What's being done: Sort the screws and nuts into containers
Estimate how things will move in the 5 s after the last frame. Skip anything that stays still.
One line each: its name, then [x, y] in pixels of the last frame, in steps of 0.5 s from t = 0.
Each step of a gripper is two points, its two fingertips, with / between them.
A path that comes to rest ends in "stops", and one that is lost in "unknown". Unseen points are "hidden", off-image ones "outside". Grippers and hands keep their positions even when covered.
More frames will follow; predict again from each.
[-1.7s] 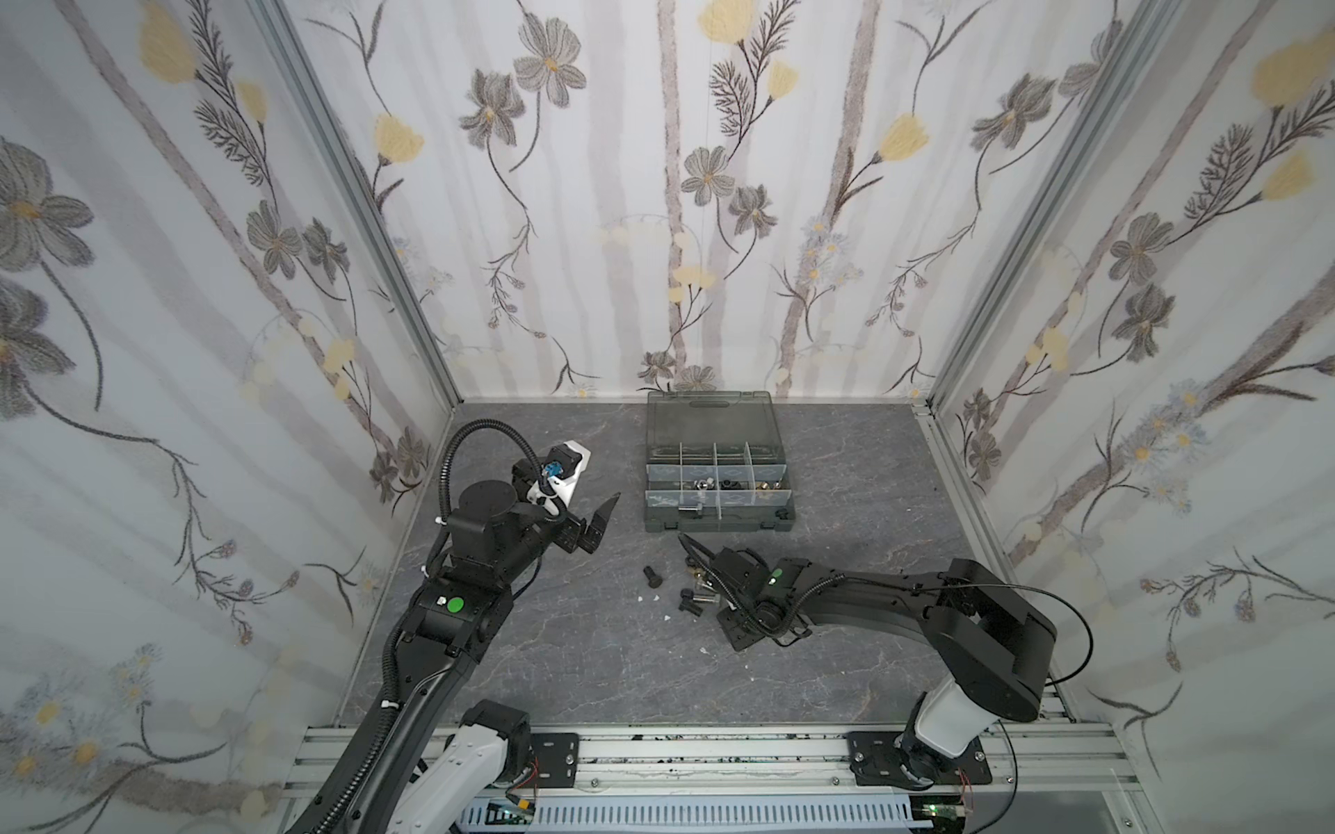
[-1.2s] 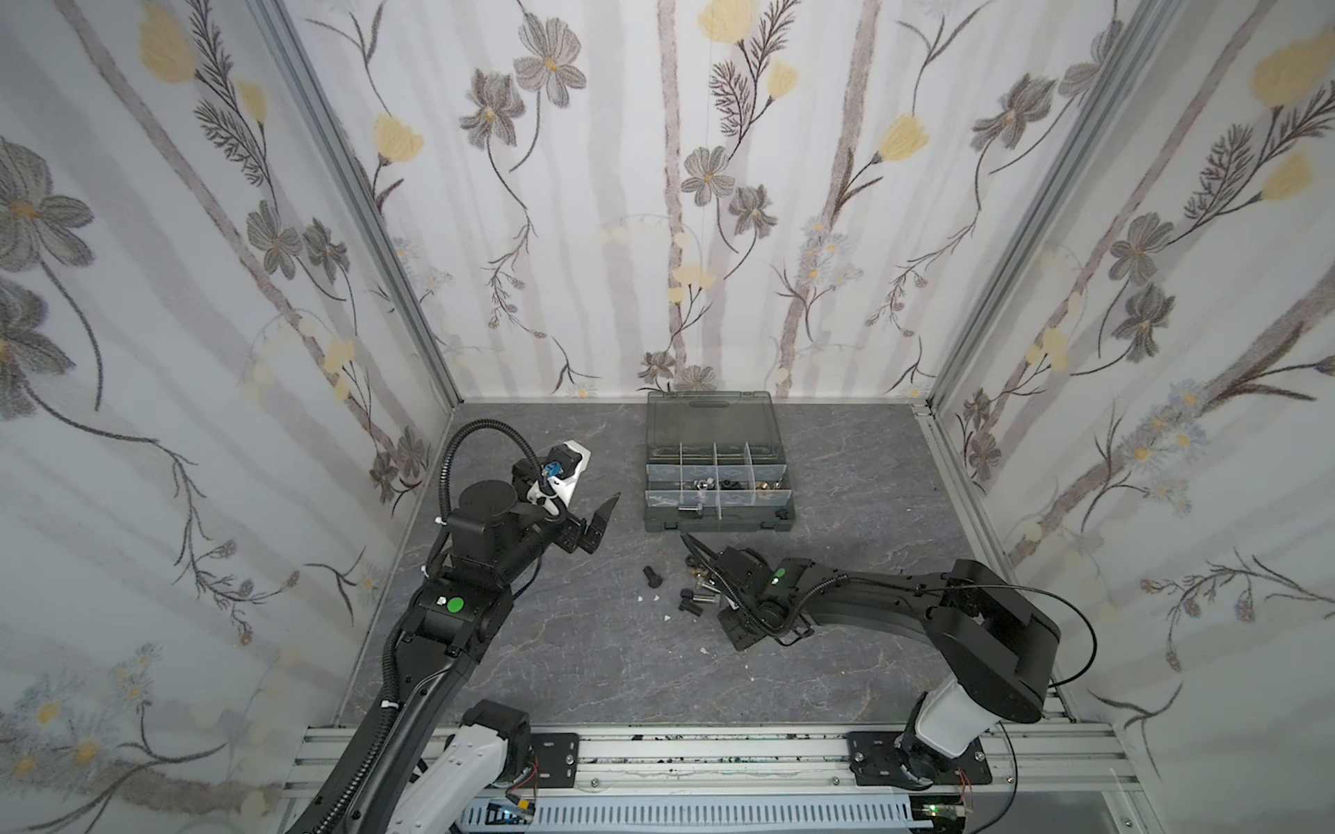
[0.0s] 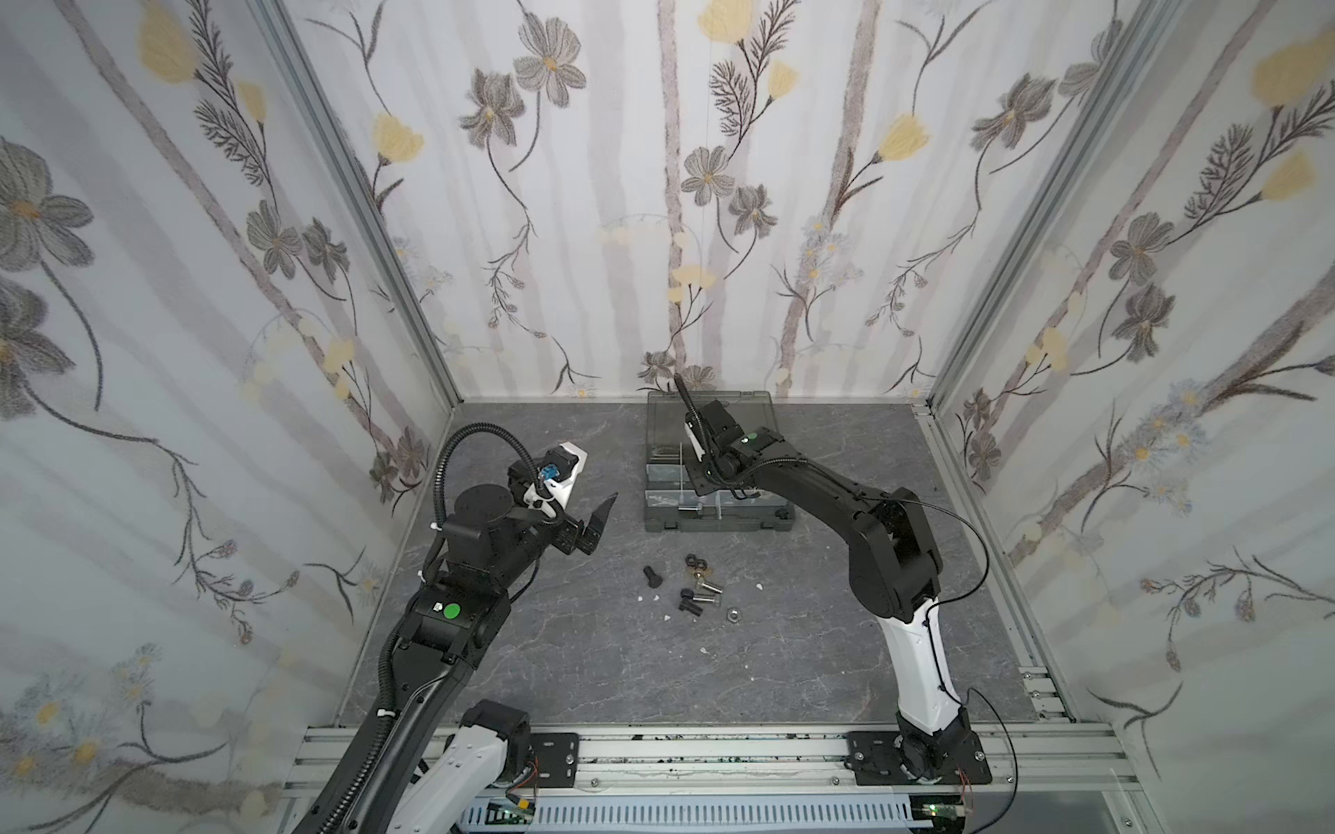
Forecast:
right gripper: [695, 486]/[703, 482] [715, 511]/[723, 507] [734, 537]/[743, 533] [734, 565]/[744, 560] [728, 594]/[740, 587] [724, 617]/[736, 609] [725, 617]/[736, 609] [726, 617]/[736, 609] [723, 598]/[729, 592] [706, 520]/[714, 516] [693, 485]/[701, 481]

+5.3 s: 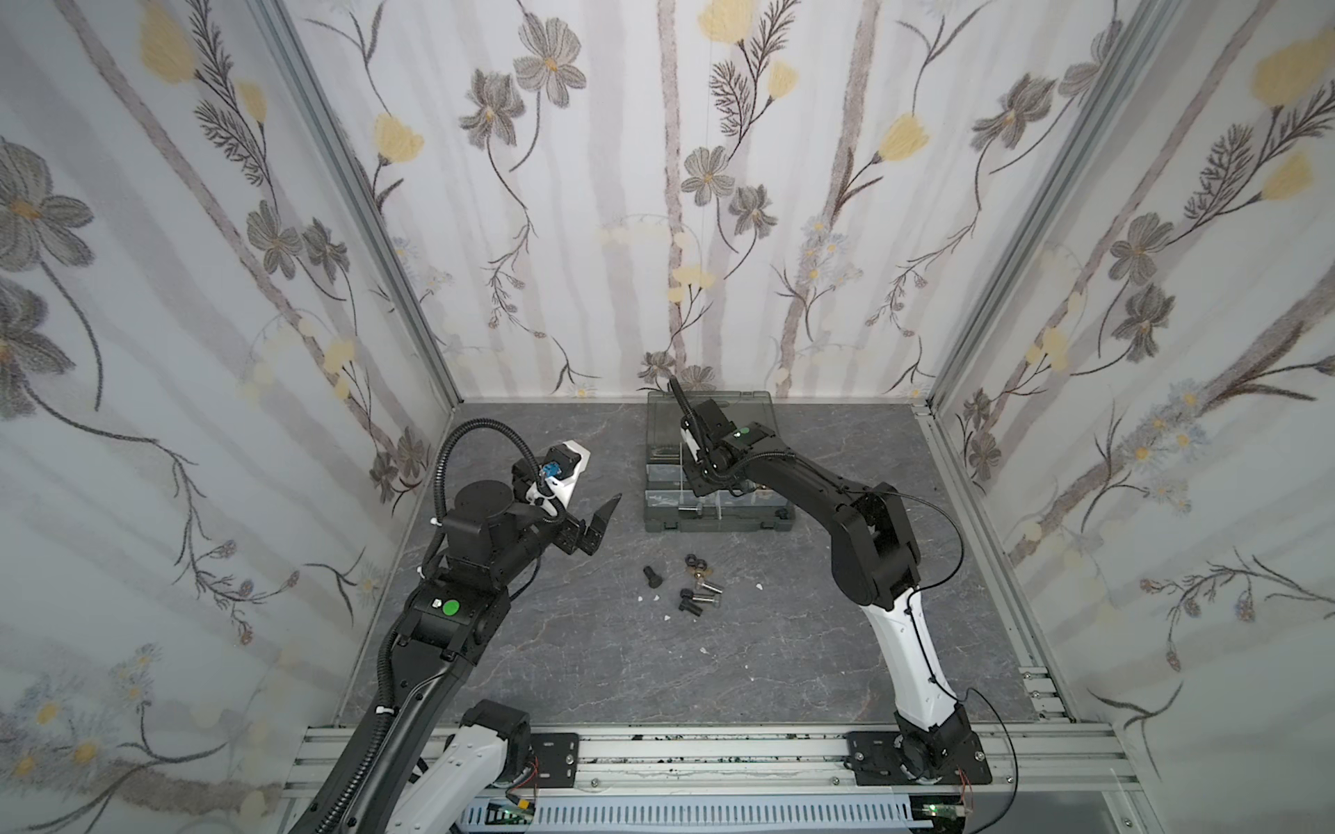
black bolt: [653, 575] [653, 575] [653, 575] hidden hidden hidden [700, 584] stops
right gripper: [695, 488]/[703, 484] [695, 486]/[707, 482] [674, 502]/[686, 496] [650, 571]/[662, 561] [648, 582]/[658, 572] [657, 575]/[665, 567] [693, 550]/[704, 543] [712, 560]/[725, 554] [717, 585]/[727, 576] stops

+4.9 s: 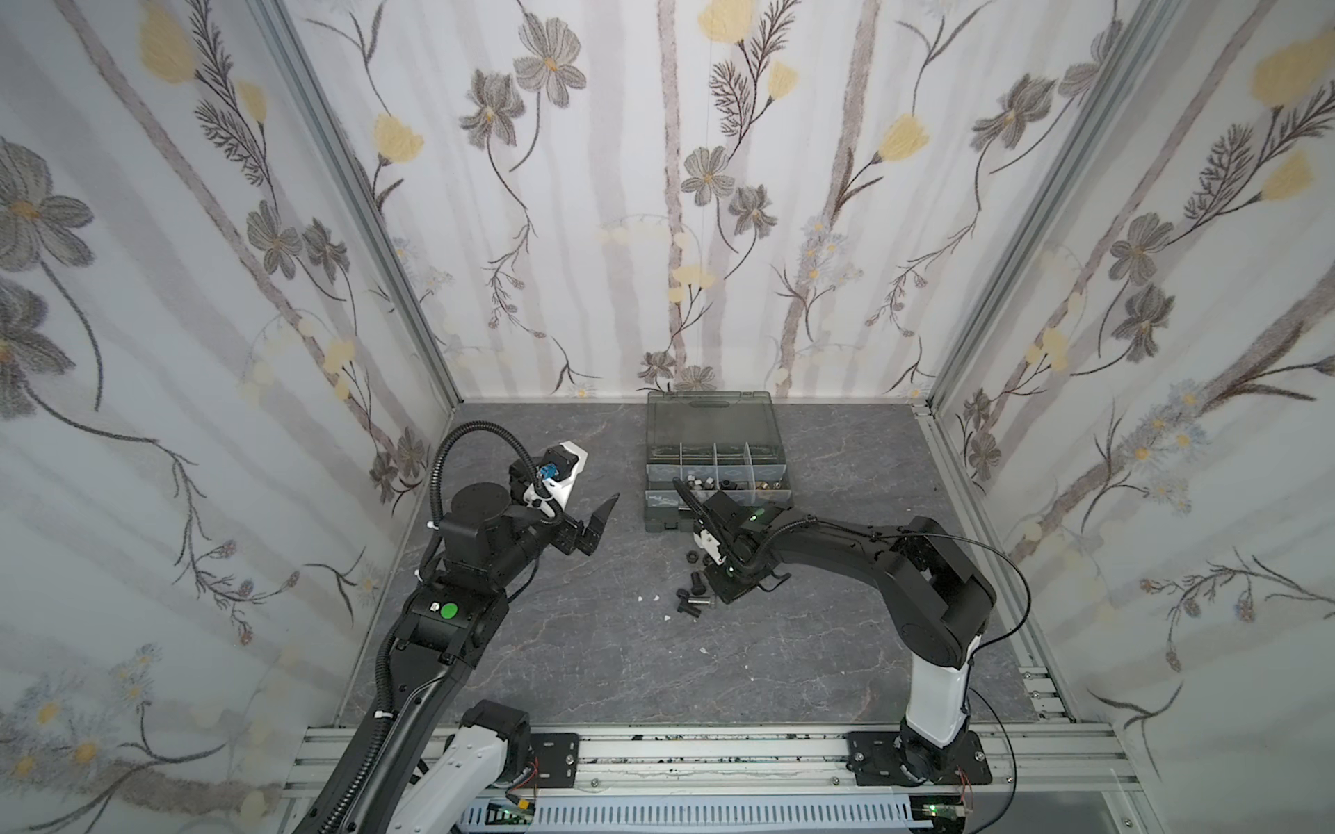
right gripper: [722, 592]/[728, 586] [720, 565]/[726, 559] [707, 513]/[713, 507] [704, 518]/[712, 511] [704, 531]/[713, 523] [704, 563]/[712, 554] [699, 611]/[705, 598] stops

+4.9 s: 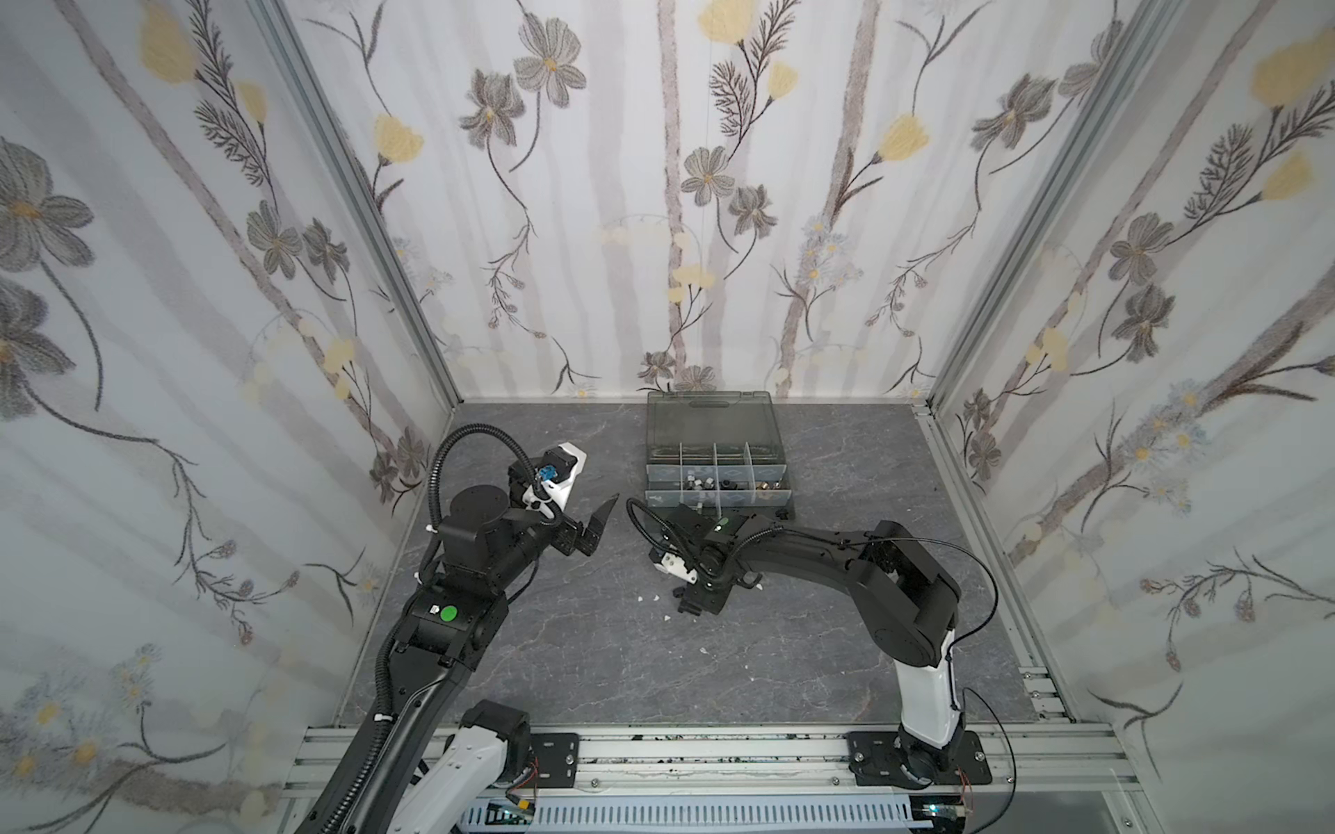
right gripper: [701, 605]/[705, 598] [709, 589]/[713, 583] [703, 560]/[708, 553] [695, 529]/[701, 523] [693, 517]/[701, 508] [710, 537]/[720, 528] [719, 555]/[729, 547] [713, 564]/[724, 555] [708, 572]/[719, 563] stops

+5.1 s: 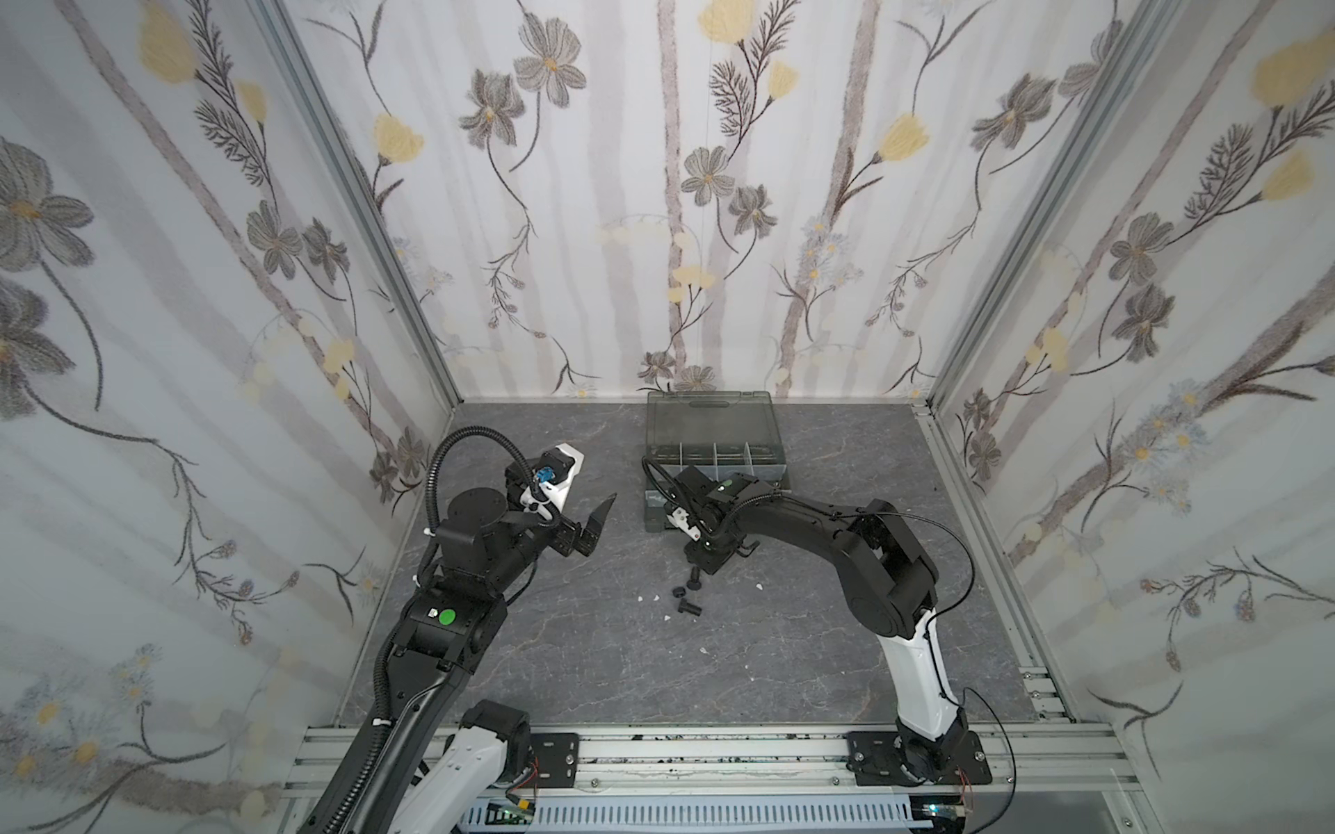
right gripper: [701, 567]/[711, 559] [701, 567]/[712, 559] [710, 570]/[717, 564] [730, 547]/[736, 540] [756, 489]/[764, 484] [761, 483]/[771, 479] [756, 483]/[766, 478] [739, 491]/[750, 485] [720, 520]/[730, 513] [701, 549]/[711, 541] [698, 555]/[707, 548]

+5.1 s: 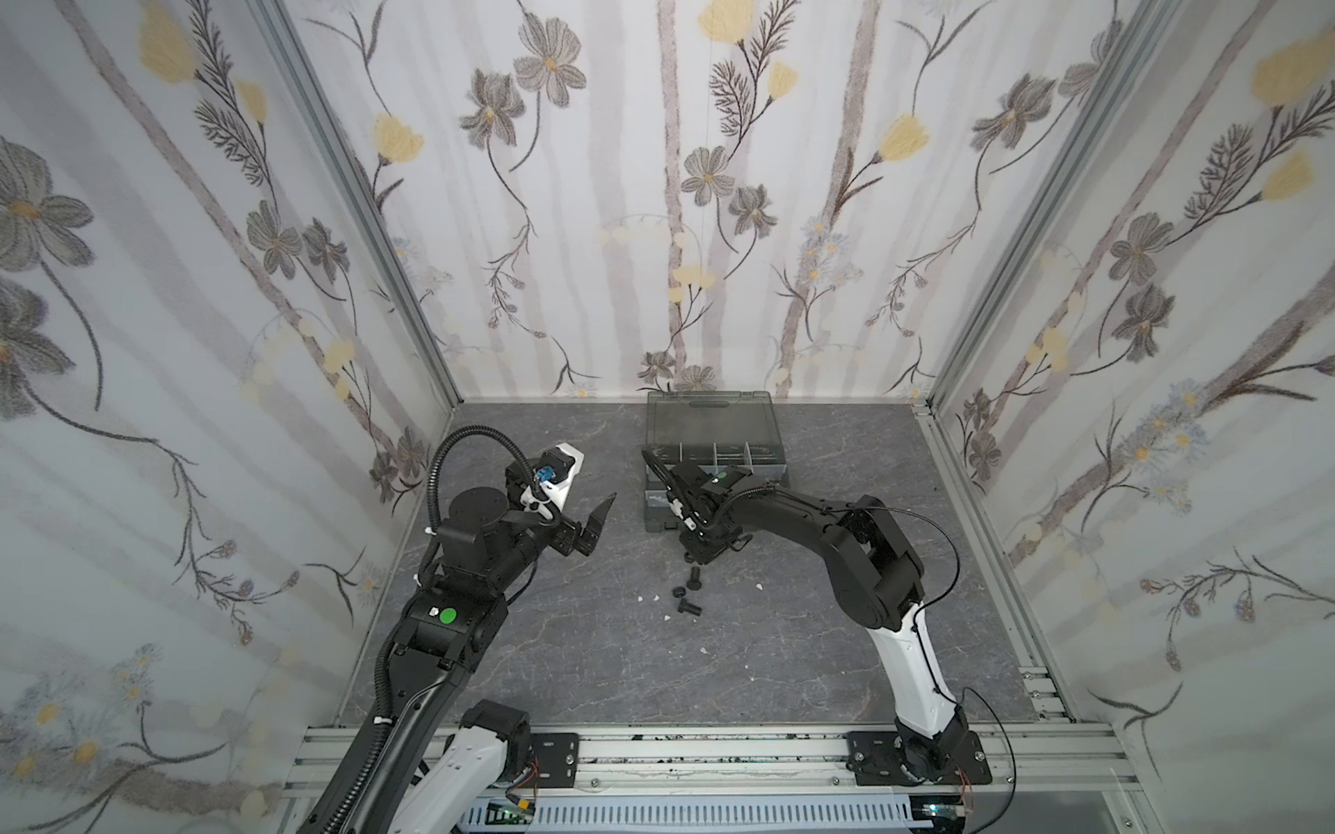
right gripper: [699, 555]/[707, 548] [708, 532]/[717, 525] [718, 508]/[727, 502] [726, 489]/[734, 482] [725, 484]/[735, 478] [724, 485]/[736, 479] [718, 491]/[730, 485] [690, 540]/[701, 532] [683, 555]/[695, 549] stops

